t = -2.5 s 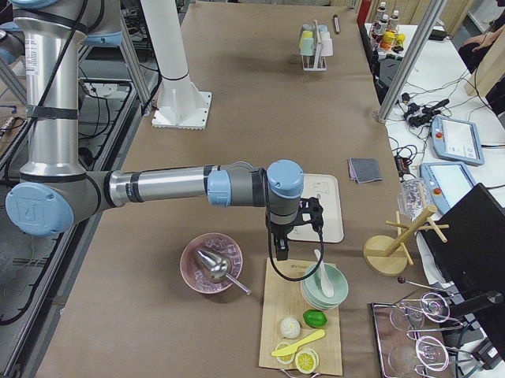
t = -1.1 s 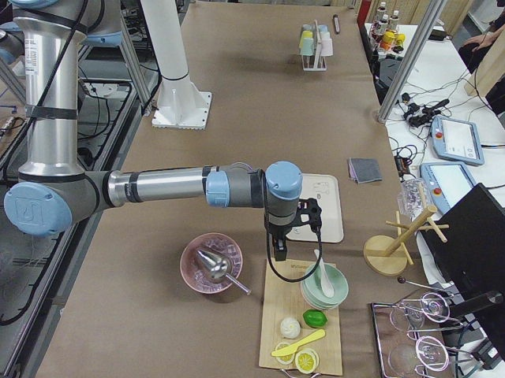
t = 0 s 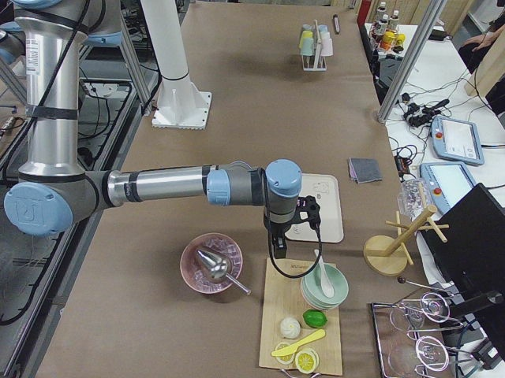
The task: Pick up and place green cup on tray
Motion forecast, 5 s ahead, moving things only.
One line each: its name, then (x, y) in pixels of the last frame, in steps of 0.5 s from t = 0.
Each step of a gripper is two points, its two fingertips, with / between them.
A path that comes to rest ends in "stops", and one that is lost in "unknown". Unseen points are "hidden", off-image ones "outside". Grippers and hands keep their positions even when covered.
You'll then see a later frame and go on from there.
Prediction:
robot's left gripper: outside outside (294, 1)/(288, 9) (293, 17)/(284, 25) (297, 23)/(285, 33) (303, 29)/(288, 38) (304, 36)/(290, 40) (296, 47)/(285, 47) (292, 50)/(282, 46) (293, 49)/(283, 45) (297, 49)/(287, 47)
robot's right gripper: (273, 228)/(278, 255) (277, 231)/(283, 257) (286, 226)/(294, 251) (299, 224)/(307, 247) (307, 223)/(313, 245) (304, 230)/(310, 251) (306, 228)/(313, 248) (306, 230)/(311, 249) (304, 235)/(308, 250) (304, 238)/(307, 248) (305, 239)/(307, 245)

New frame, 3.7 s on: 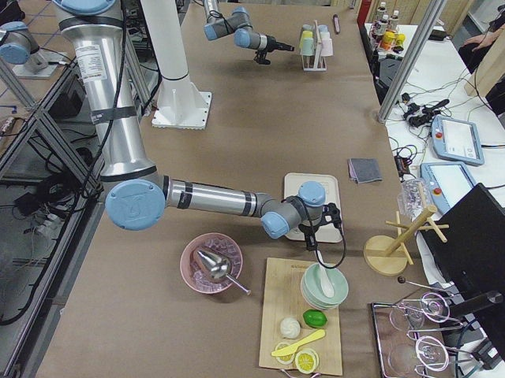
cream rectangular tray: (312, 207) (311, 207) (310, 207) (309, 206) (309, 206) (309, 206) (309, 206) (305, 205) (309, 202) (313, 198) (319, 185)
robot's left gripper: (293, 51)/(283, 48) (292, 48)/(282, 44) (294, 51)/(285, 48) (300, 47)/(290, 45) (303, 50)/(293, 48) (309, 50)/(299, 48) (313, 48)/(303, 47) (313, 50)/(304, 49) stops
robot's right gripper: (305, 233)/(310, 249) (304, 236)/(308, 249) (305, 239)/(307, 247) (306, 238)/(308, 243) (308, 237)/(309, 242) (305, 240)/(306, 246) (306, 239)/(308, 244) (308, 240)/(308, 242) (308, 239)/(309, 241) (313, 234)/(314, 235) (323, 216)/(323, 216)

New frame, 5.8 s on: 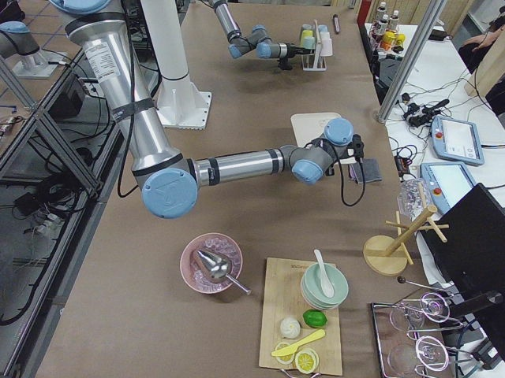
green cup: (308, 46) (308, 43) (308, 41) (309, 37) (311, 32) (312, 25) (312, 22) (310, 25) (305, 37) (300, 53) (295, 66)
cream rectangular tray: (322, 139) (313, 127) (304, 115) (296, 110) (291, 112) stops
robot's left gripper: (314, 52)/(306, 51) (314, 50)/(306, 49) (314, 50)/(307, 48) (314, 46)/(306, 44) (316, 42)/(308, 40) (317, 35)/(309, 32) (317, 27)/(310, 26) (315, 31)/(308, 35) (312, 40)/(303, 50) (309, 54)/(299, 65) (303, 74)/(292, 84)
robot's right gripper: (325, 166)/(325, 167) (306, 138)/(306, 139) (295, 130)/(295, 131) (288, 131)/(288, 132) (284, 133)/(284, 134) (284, 127)/(284, 135) (294, 123)/(294, 141) (300, 132)/(303, 151) (296, 153)/(306, 169) (291, 201)/(303, 221) (279, 236)/(283, 263)

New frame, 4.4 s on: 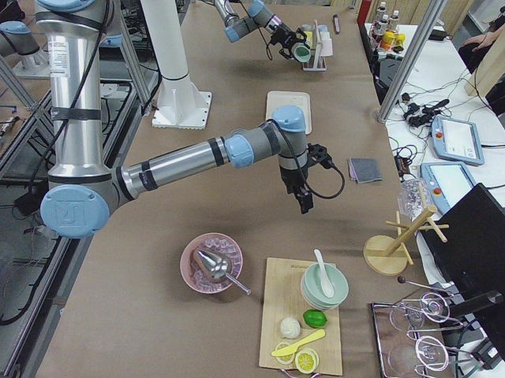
green cup: (301, 51) (296, 65) (291, 78) (290, 86) (289, 93) (289, 97) (289, 101) stops
robot's left gripper: (309, 52)/(300, 63) (304, 72)/(293, 82) (298, 82)/(288, 90) (296, 89)/(286, 96) (296, 94)/(288, 99) (297, 97)/(290, 102) (297, 102)/(291, 106) stops
robot's right gripper: (292, 195)/(305, 213) (279, 235)/(284, 262) (281, 232)/(282, 260) (285, 230)/(284, 257) (278, 236)/(276, 263) (280, 232)/(280, 259) (285, 228)/(285, 255) stops

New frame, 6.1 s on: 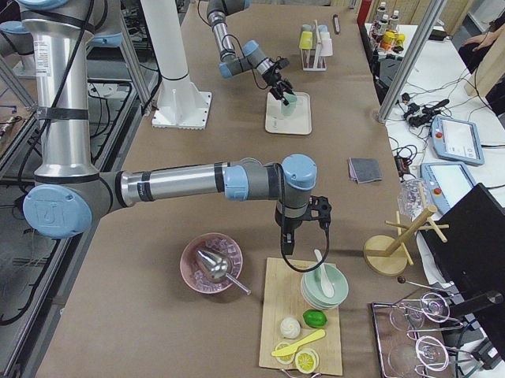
robot's left gripper: (295, 101)/(288, 107) (295, 101)/(288, 107) (294, 100)/(287, 107) (294, 93)/(286, 100) (297, 66)/(290, 72) (308, 32)/(305, 38) outside/(307, 2) outside outside outside outside
robot's right gripper: (284, 226)/(285, 252) (284, 226)/(285, 252) (284, 226)/(285, 252) (284, 226)/(285, 252) (284, 226)/(285, 252) (284, 225)/(285, 251) (284, 225)/(285, 251) (284, 225)/(285, 251) (282, 227)/(283, 253) (277, 231)/(277, 258) (276, 232)/(275, 259)

